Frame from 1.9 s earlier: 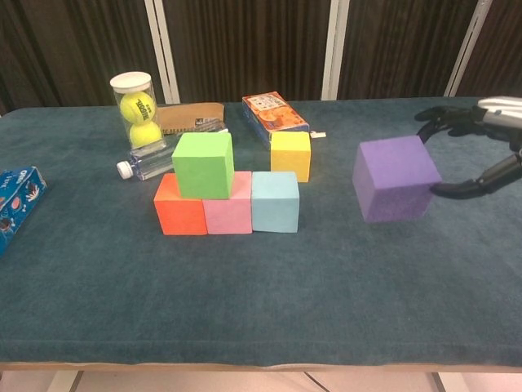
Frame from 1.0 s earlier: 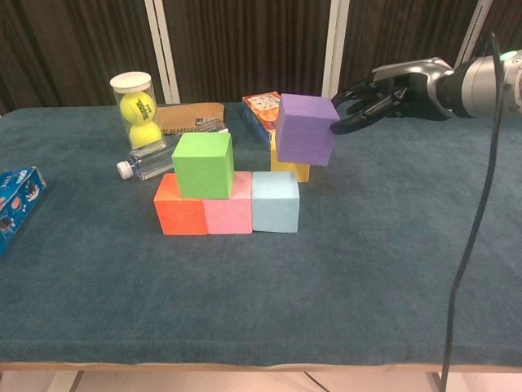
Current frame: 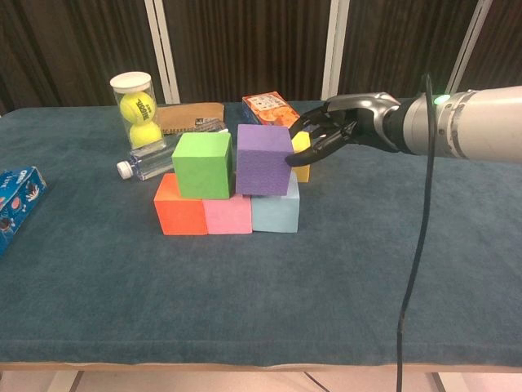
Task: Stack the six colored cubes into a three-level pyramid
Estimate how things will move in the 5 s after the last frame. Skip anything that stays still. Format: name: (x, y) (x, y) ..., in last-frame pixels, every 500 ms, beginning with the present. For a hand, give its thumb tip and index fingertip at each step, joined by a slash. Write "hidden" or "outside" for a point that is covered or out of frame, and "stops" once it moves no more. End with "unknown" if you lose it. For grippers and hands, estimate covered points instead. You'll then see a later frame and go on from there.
purple foam cube: (264, 159) (265, 156) (258, 158) (255, 160) (254, 162) stops
black five-fingered robot hand: (289, 160)/(290, 136) (289, 157)/(291, 133) (281, 159)/(285, 135) (278, 162)/(282, 138) (276, 164)/(280, 140) (277, 165)/(277, 137) (280, 166)/(278, 132) (305, 152)/(300, 111) (340, 114)/(331, 105) (340, 111)/(323, 142) (320, 120)/(303, 157)

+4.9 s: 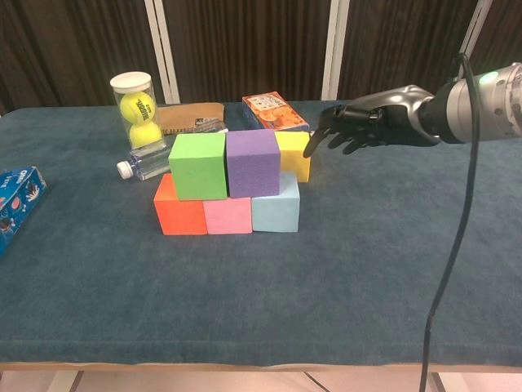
black five-fingered robot hand: (323, 118)/(306, 155) (310, 127)/(294, 162) (300, 133)/(284, 167) (292, 135)/(275, 167) (292, 138)/(274, 169) (321, 128)/(301, 151) (386, 100)/(376, 91) (358, 128)/(362, 102) (314, 153)/(321, 120) (300, 159)/(309, 136) (300, 163)/(308, 137)

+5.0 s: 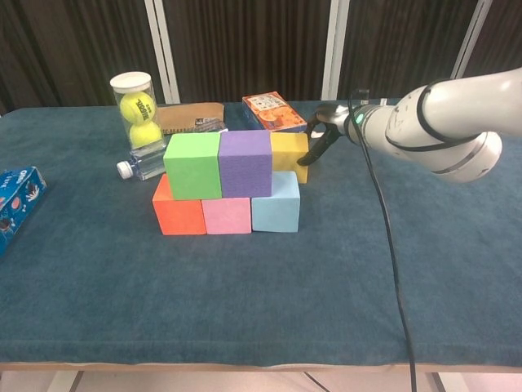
yellow foam cube: (289, 158) (289, 158) (288, 158) (291, 148) (292, 109) (271, 76) (234, 87) (224, 104) (222, 109) (220, 112) (222, 116)
black five-fingered robot hand: (300, 163)/(308, 137) (305, 166)/(307, 138) (297, 163)/(301, 135) (298, 153)/(302, 123) (303, 114)/(308, 82) (284, 80)/(293, 48) (246, 89)/(256, 57) (235, 105)/(245, 70) (233, 109)/(243, 73) (231, 112)/(240, 74) (232, 115)/(241, 78)

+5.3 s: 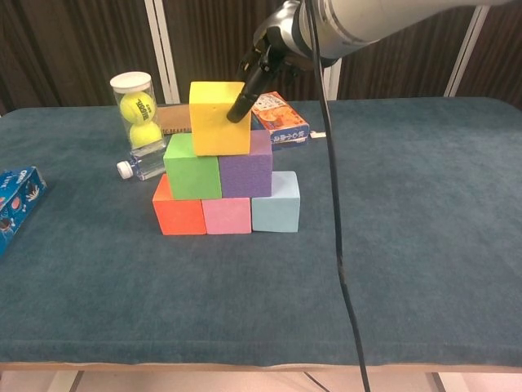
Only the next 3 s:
black five-fingered robot hand: (231, 118)/(238, 80) (229, 119)/(236, 80) (228, 119)/(234, 75) (266, 112)/(262, 58) (357, 100)/(334, 29) outside outside

